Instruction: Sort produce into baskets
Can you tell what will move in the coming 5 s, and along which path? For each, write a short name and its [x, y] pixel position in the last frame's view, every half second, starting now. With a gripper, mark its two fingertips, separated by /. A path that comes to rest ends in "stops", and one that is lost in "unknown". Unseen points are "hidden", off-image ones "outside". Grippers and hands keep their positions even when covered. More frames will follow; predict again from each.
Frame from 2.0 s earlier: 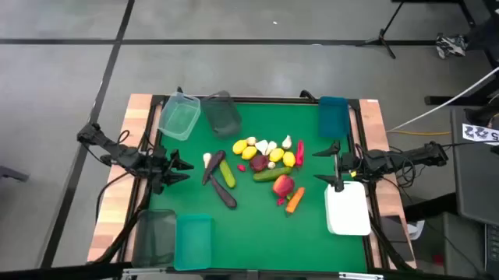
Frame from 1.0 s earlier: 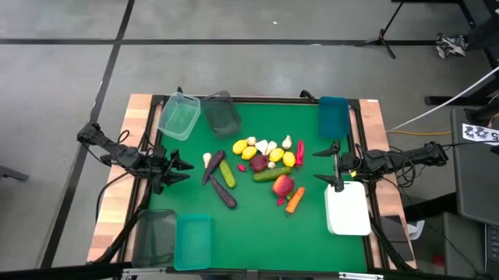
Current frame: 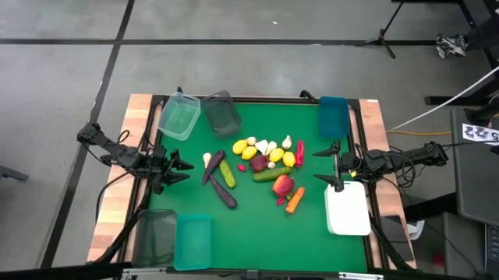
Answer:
robot's left gripper: [194, 168]/[190, 177] [194, 159]/[192, 168] [193, 156]/[192, 164] [193, 146]/[193, 156] [205, 143]/[213, 150] [200, 144]/[209, 149] [203, 153]/[211, 159] [206, 158]/[214, 164] [208, 160]/[212, 163] [213, 156]/[218, 160] [221, 118]/[226, 122]
robot's right gripper: [314, 175]/[313, 156] [314, 175]/[313, 156] [315, 171]/[314, 153] [314, 162]/[316, 146] [313, 163]/[316, 147] stops

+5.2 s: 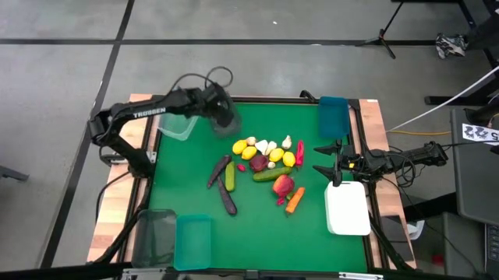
white garlic: hidden hidden [224, 166] [211, 219] [200, 219] hidden hidden hidden hidden hidden [200, 239]
robot's left gripper: [216, 107]/[221, 110] [219, 102]/[224, 105] [225, 168]/[225, 173] [213, 214]/[213, 222] [199, 216]/[200, 223] [197, 220]/[198, 227] [195, 223]/[196, 230] [196, 223]/[197, 230] [197, 222]/[198, 229] [195, 222]/[197, 233] [202, 201]/[209, 211]

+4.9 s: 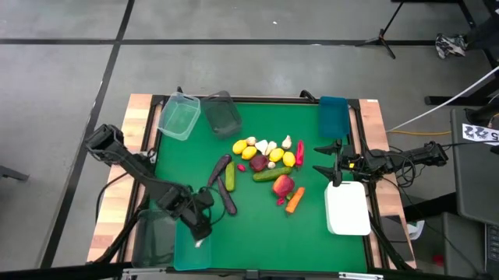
purple eggplant: [219, 170] [219, 170] [219, 170] [218, 170] [216, 172] [214, 173] [212, 175] [194, 193] [177, 218] [161, 234] [158, 236]
robot's left gripper: [201, 208]/[207, 220] [210, 176]/[218, 185] [214, 153]/[222, 160] [214, 164]/[221, 171] [215, 168]/[222, 175] [217, 170]/[221, 175] [213, 174]/[217, 179] [195, 193]/[199, 198] [176, 220]/[182, 224] [156, 249]/[164, 251] [152, 237]/[161, 239]

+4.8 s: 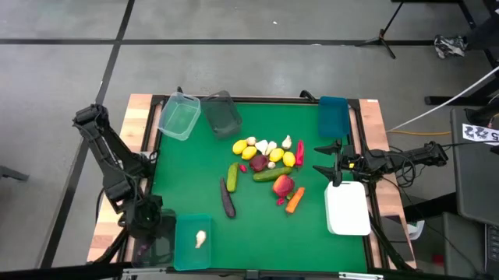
purple eggplant: [154, 235] [162, 238] [164, 240] stops
robot's left gripper: [150, 236]/[159, 237] [156, 241]/[164, 243] [157, 240]/[165, 243] [159, 238]/[167, 241] [159, 238]/[167, 242] [157, 236]/[169, 245] [153, 239]/[164, 247] [162, 230]/[172, 237] [209, 171]/[216, 178] [214, 167]/[224, 174] [227, 182]/[227, 197]

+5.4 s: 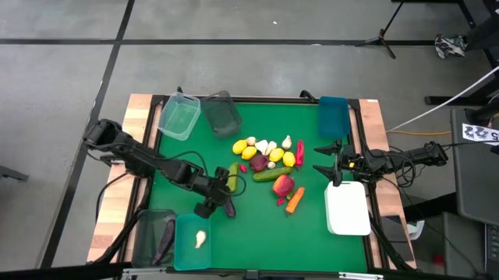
purple eggplant: [227, 200] [227, 200] [228, 200] [220, 197] [213, 195] hidden hidden hidden hidden hidden hidden
robot's left gripper: [230, 192]/[223, 205] [231, 193]/[221, 204] [232, 196]/[223, 205] [237, 190]/[233, 196] [217, 179]/[216, 187] [174, 209]/[180, 215] [134, 234]/[144, 237] [146, 235]/[155, 237] [150, 239]/[159, 241] [149, 237]/[159, 240] [154, 233]/[168, 241]

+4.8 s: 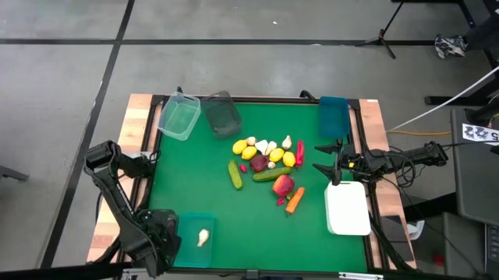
light green cucumber: [235, 175] [235, 175] [235, 175] [235, 175] [235, 175] [236, 174] [237, 171] [240, 161] [232, 136] [219, 107] [217, 102]
robot's left gripper: [148, 235]/[162, 240] [190, 198]/[202, 206] [236, 171]/[235, 187] [246, 168]/[238, 181] [240, 175]/[231, 186] [240, 176]/[231, 186] [239, 174]/[234, 181] [239, 169]/[237, 177] [230, 124]/[235, 131] [219, 101]/[225, 107] [219, 99]/[224, 103]

